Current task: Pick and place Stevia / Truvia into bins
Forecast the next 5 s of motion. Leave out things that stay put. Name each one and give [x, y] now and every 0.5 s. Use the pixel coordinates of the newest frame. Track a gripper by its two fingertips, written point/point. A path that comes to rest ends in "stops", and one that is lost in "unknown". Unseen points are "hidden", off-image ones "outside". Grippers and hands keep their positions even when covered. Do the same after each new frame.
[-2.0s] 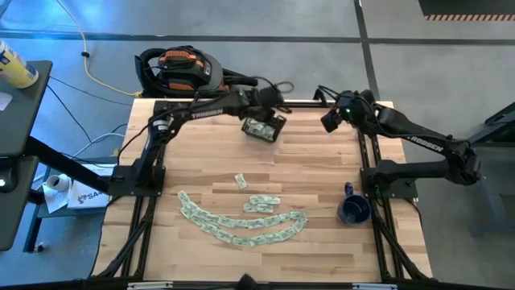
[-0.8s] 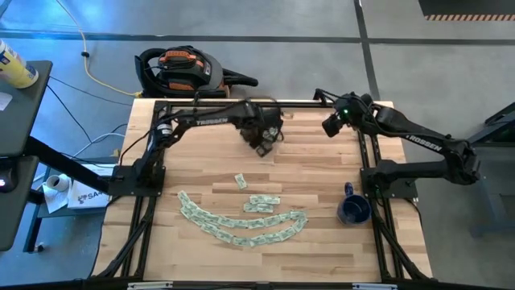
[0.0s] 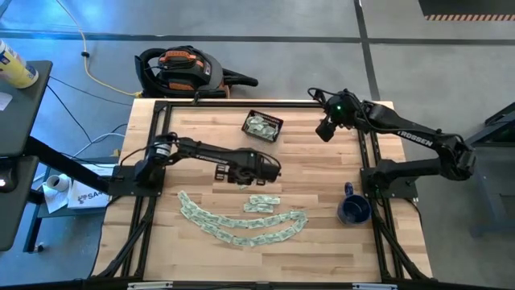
green sweetener packet: [241, 181] [241, 181] [241, 181] [241, 181] [241, 181] hidden hidden hidden hidden hidden [257, 122]
robot's left gripper: [235, 178]/[240, 179] [242, 158]/[248, 158] [238, 173]/[243, 173] [232, 178]/[236, 179] [235, 181]/[245, 182] [238, 173]/[243, 174] [254, 143]/[254, 143] [263, 121]/[264, 121] [269, 128]/[271, 130] [260, 152]/[262, 157] [258, 190]/[258, 196]

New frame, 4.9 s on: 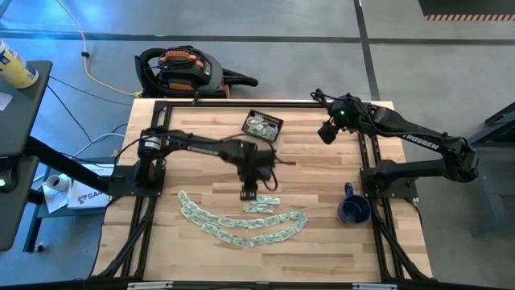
green sweetener packet: [272, 200] [272, 200] [272, 199] [269, 189] [266, 175] stops
robot's left gripper: [255, 186]/[255, 192] [259, 195]/[260, 201] [255, 193]/[256, 199] [256, 182]/[256, 183] [269, 132]/[269, 132] [271, 135]/[271, 136] [285, 152]/[283, 160] [283, 150]/[282, 159] [278, 157]/[278, 159] [271, 156]/[272, 156] [268, 123]/[268, 125]
robot's right gripper: [323, 123]/[332, 114] [323, 125]/[331, 116] [323, 126]/[332, 116] [324, 125]/[332, 116] [343, 109]/[355, 102] [349, 111]/[361, 105] [343, 114]/[355, 107] [342, 117]/[354, 110] stops

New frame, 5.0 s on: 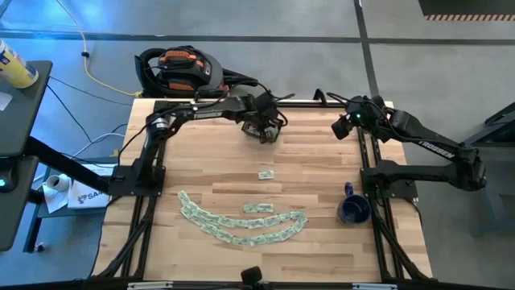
green sweetener packet: [266, 175] [266, 175] hidden hidden hidden hidden hidden hidden hidden [258, 125] [258, 125]
robot's left gripper: [268, 123]/[268, 125] [267, 142]/[269, 150] [270, 172]/[270, 180] [266, 168]/[267, 176] [266, 170]/[266, 175] [264, 129]/[264, 130] [265, 126]/[265, 129] [256, 127]/[257, 132] [252, 190]/[251, 195] [254, 197]/[254, 208] [253, 200]/[254, 213]
robot's right gripper: [340, 115]/[351, 108] [340, 117]/[351, 109] [339, 119]/[349, 111] [339, 120]/[349, 112] [340, 119]/[351, 110] [339, 112]/[350, 105] [337, 111]/[349, 104] [338, 113]/[350, 106] [329, 123]/[338, 114] [318, 129]/[325, 118] [316, 130]/[323, 120]

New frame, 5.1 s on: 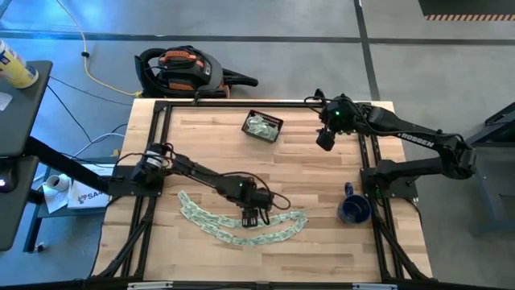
green sweetener packet: hidden [263, 202] [263, 202] [263, 202] hidden hidden hidden hidden hidden [259, 123] [259, 123]
robot's left gripper: [252, 201]/[252, 212] [248, 192]/[248, 192] [272, 135]/[272, 135] [267, 118]/[268, 121] [260, 146]/[261, 156] [272, 191]/[269, 201] [266, 194]/[263, 201] [272, 142]/[272, 143] [267, 119]/[267, 125] [253, 142]/[254, 150] [205, 186]/[210, 191]
robot's right gripper: [316, 130]/[323, 120] [316, 124]/[323, 113] [320, 105]/[330, 96] [323, 102]/[333, 95] [322, 110]/[332, 102] [320, 115]/[328, 105] [322, 116]/[330, 107] [323, 108]/[332, 98] [327, 107]/[337, 98] [323, 112]/[331, 103] [309, 129]/[315, 119]

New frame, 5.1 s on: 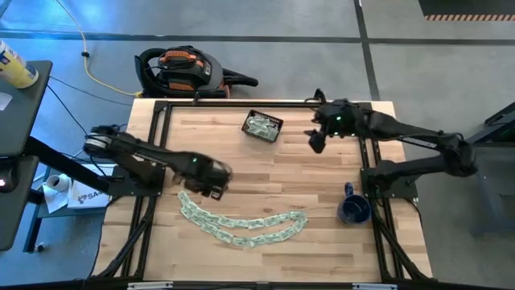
green sweetener packet: [184, 198] hidden hidden hidden hidden [261, 122] [259, 125] stops
robot's left gripper: [199, 191]/[205, 193] [180, 199]/[187, 197] [183, 198]/[190, 196] [189, 191]/[189, 191] [227, 140]/[227, 140] [257, 109]/[258, 109] [256, 122]/[258, 126] [233, 154]/[234, 159] [212, 179]/[214, 184] [198, 187]/[199, 192] [197, 181]/[198, 186]
robot's right gripper: [304, 132]/[310, 122] [286, 133]/[292, 123] [287, 128]/[294, 118] [289, 126]/[296, 116] [315, 106]/[325, 98] [335, 112]/[347, 105] [336, 112]/[347, 105] [325, 150]/[330, 139] [315, 193]/[314, 181] [296, 217]/[297, 205] [296, 220]/[297, 211]

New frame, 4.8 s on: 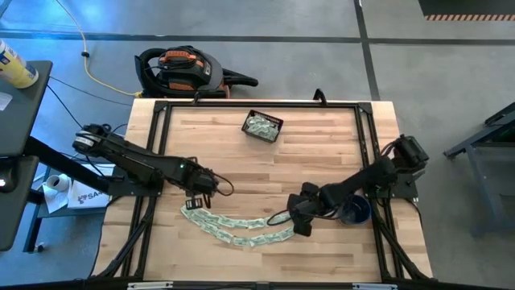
green sweetener packet: [257, 126] [257, 126] [257, 126] [257, 126] [256, 126] [255, 132] [255, 144] [257, 155] stops
green sweetener packet: hidden hidden [275, 132] [261, 124] hidden hidden hidden hidden [263, 155] stops
small black mesh basket: [262, 126] [262, 126] [262, 126] [262, 126] [262, 126] [262, 132] [263, 144] [264, 155] stops
robot's left gripper: [198, 183]/[199, 187] [197, 181]/[198, 186] [200, 185]/[202, 189] [202, 193]/[205, 197] [204, 192]/[207, 195] [204, 191]/[207, 195] [204, 191]/[207, 195] [205, 189]/[207, 193] [208, 186]/[210, 190] [207, 189]/[209, 193] [206, 191]/[208, 195]
robot's right gripper: [295, 218]/[297, 206] [295, 210]/[295, 208] [279, 135]/[279, 135] [261, 126]/[261, 126] [259, 133]/[259, 133] [262, 136]/[264, 131] [263, 162]/[263, 156] [278, 161]/[279, 155] [312, 207]/[309, 200] [307, 221]/[300, 210] [303, 221]/[300, 215]

